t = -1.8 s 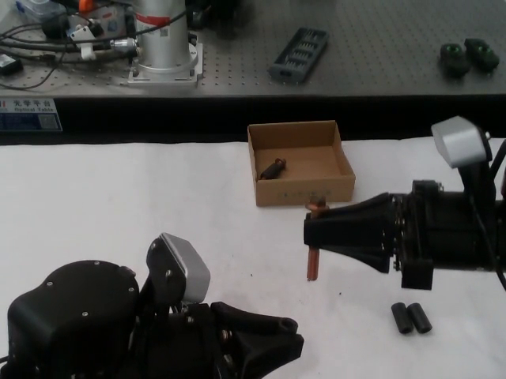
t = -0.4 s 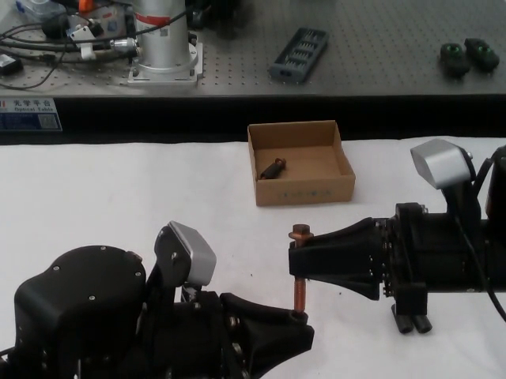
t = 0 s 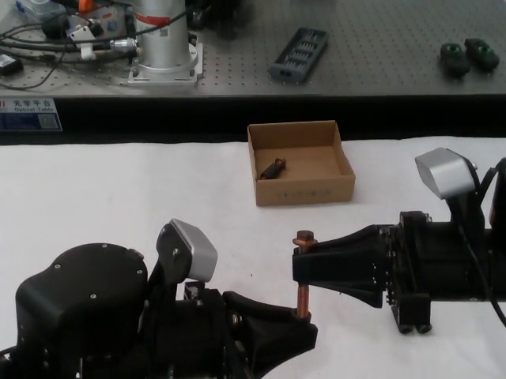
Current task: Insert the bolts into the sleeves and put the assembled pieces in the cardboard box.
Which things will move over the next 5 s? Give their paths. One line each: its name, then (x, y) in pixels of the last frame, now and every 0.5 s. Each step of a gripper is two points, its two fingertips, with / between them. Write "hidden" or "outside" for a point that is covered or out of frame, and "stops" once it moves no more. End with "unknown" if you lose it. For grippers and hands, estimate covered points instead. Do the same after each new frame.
copper flange bolt: (304, 273) (305, 272) (305, 269) (305, 268) (301, 256) (300, 270) (314, 248) (299, 199) (277, 155) (265, 144) (272, 139)
black sleeve: (302, 324) (305, 322) (304, 297) hidden (300, 261) (300, 264) (314, 239) hidden hidden hidden hidden
robot's left gripper: (298, 320)/(307, 331) (304, 325)/(313, 336) (301, 300)/(311, 309) (302, 279)/(312, 287) (302, 278)/(313, 285) (301, 264)/(312, 272) (315, 240)/(327, 247) (279, 165)/(290, 169) (284, 149)/(294, 152) (266, 138)/(276, 141) (276, 131)/(285, 134)
robot's right gripper: (299, 269)/(299, 266) (299, 264)/(300, 262) (300, 263)/(301, 261) (301, 263)/(302, 261) (315, 255)/(314, 244) (385, 186)/(379, 179) (375, 215)/(374, 215) (375, 296)/(375, 295) (378, 307)/(379, 307) (394, 311)/(396, 311) (398, 307)/(404, 306)

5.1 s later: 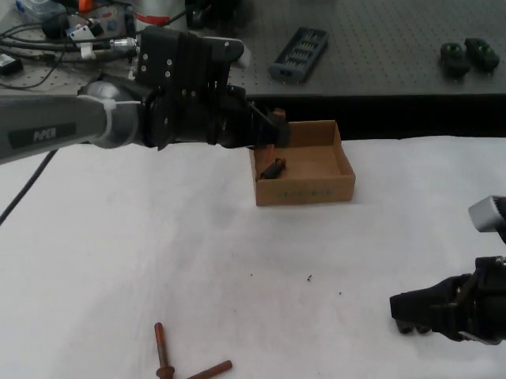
copper flange bolt: (274, 137) (278, 141) (280, 145) (276, 154) (273, 162) (271, 166) hidden hidden (277, 174) stops
robot's left gripper: (277, 127)/(287, 129) (280, 132)/(289, 135) (284, 134)/(292, 137) (280, 144)/(288, 148) (275, 153)/(283, 157) (271, 168)/(280, 172) (273, 162)/(294, 171) (296, 148)/(312, 153) (328, 167)/(338, 173) (271, 212)/(284, 221) (244, 245)/(263, 254)
robot's right gripper: (398, 308)/(404, 307) (399, 309)/(404, 308) (399, 309)/(404, 308) (399, 309)/(404, 308) (399, 309)/(404, 308) (399, 309)/(404, 308) (399, 309)/(404, 308) (410, 303)/(417, 302) (412, 316)/(426, 315) (408, 296)/(422, 296) (406, 305)/(421, 304)

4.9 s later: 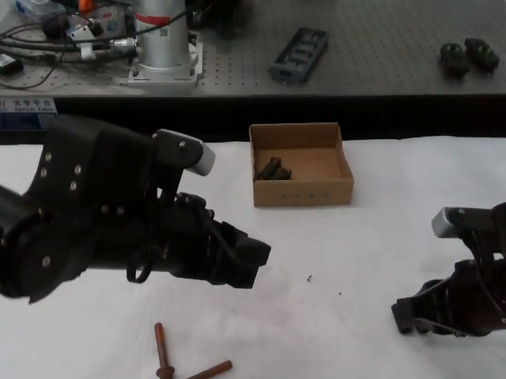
black sleeve: (419, 318) (419, 318) (417, 319) (416, 319) (417, 319) (433, 325) hidden hidden hidden hidden hidden
black sleeve: (402, 318) (402, 318) (401, 318) (393, 319) (385, 320) (385, 320) (385, 320) (385, 320) hidden hidden hidden
robot's left gripper: (244, 245)/(262, 256) (237, 246)/(256, 254) (234, 237)/(254, 244) (228, 199)/(249, 206) (217, 197)/(238, 204) (207, 220)/(229, 228) (197, 225)/(219, 233) (149, 234)/(174, 242) (93, 224)/(121, 234) (85, 218)/(114, 228) (84, 221)/(113, 231)
robot's right gripper: (406, 312)/(421, 311) (404, 297)/(419, 296) (408, 313)/(423, 312) (406, 315)/(421, 314) (413, 323)/(426, 321) (420, 327)/(429, 325) (389, 309)/(398, 307) (320, 313)/(328, 310) (266, 355)/(274, 350) (254, 365)/(273, 354) (261, 376)/(277, 363)

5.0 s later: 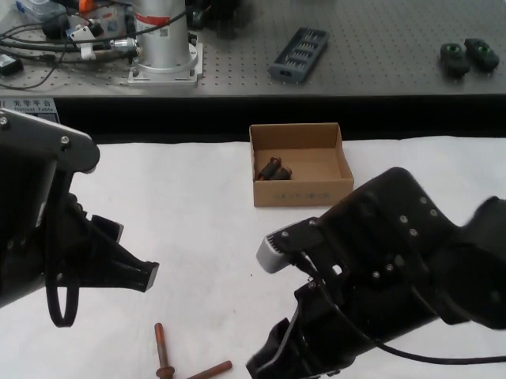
robot's left gripper: (84, 221)/(113, 231) (85, 240)/(114, 250) (90, 297)/(119, 298) (111, 307)/(137, 303) (69, 288)/(95, 279) (25, 276)/(50, 266) (22, 275)/(46, 266) (25, 278)/(49, 269) (25, 278)/(49, 270) (25, 278)/(49, 270) outside/(22, 286)
robot's right gripper: (261, 376)/(277, 363) (255, 360)/(268, 343) outside/(275, 371) (258, 376)/(265, 358) (224, 373)/(229, 355) (201, 374)/(204, 357) outside (203, 361)/(202, 341) (208, 368)/(207, 349) outside/(196, 366) outside/(193, 372)

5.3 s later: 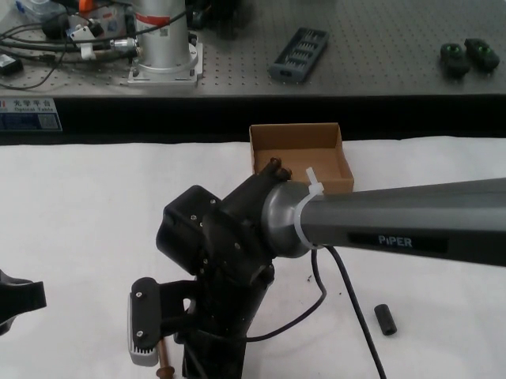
copper flange bolt: hidden (198, 373) (213, 344) (238, 295) (255, 243) (269, 194) (278, 173) (278, 169) (279, 166) (282, 159) (284, 160)
copper flange bolt: (163, 355) (163, 347) (169, 335) (179, 320) (181, 317) (181, 317) hidden (181, 317) stops
robot's left gripper: outside/(20, 293) outside/(20, 299) outside/(19, 303) (14, 312)/(41, 305) (91, 348)/(112, 334) outside outside outside outside outside outside
robot's right gripper: outside/(193, 375) (195, 377)/(195, 374) (209, 358)/(209, 354) (237, 289)/(238, 285) (255, 225)/(257, 221) (264, 194)/(267, 190) (273, 168)/(276, 164) (271, 169)/(274, 165) (268, 167)/(270, 163) (275, 158)/(278, 154) (276, 157)/(278, 153)

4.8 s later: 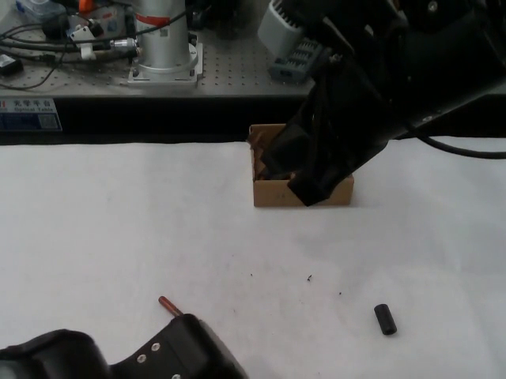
black sleeve: hidden hidden hidden hidden hidden hidden hidden hidden (258, 356) (232, 365) (235, 366)
copper flange bolt: (284, 158) (285, 163) (289, 156) (291, 159) (290, 160) (289, 173) (289, 227) (291, 238) (272, 218) (254, 212) (270, 229)
robot's left gripper: outside outside outside outside outside outside outside outside (256, 365)/(270, 366) (219, 365)/(232, 369) (232, 376)/outside
robot's right gripper: (276, 157)/(279, 153) (278, 161)/(281, 158) (282, 155)/(285, 151) (286, 157)/(289, 153) (283, 159)/(286, 155) (286, 175)/(289, 171) (286, 225)/(288, 221) (286, 232)/(288, 228) (270, 216)/(272, 213) (246, 205)/(248, 201) (260, 212)/(261, 209)

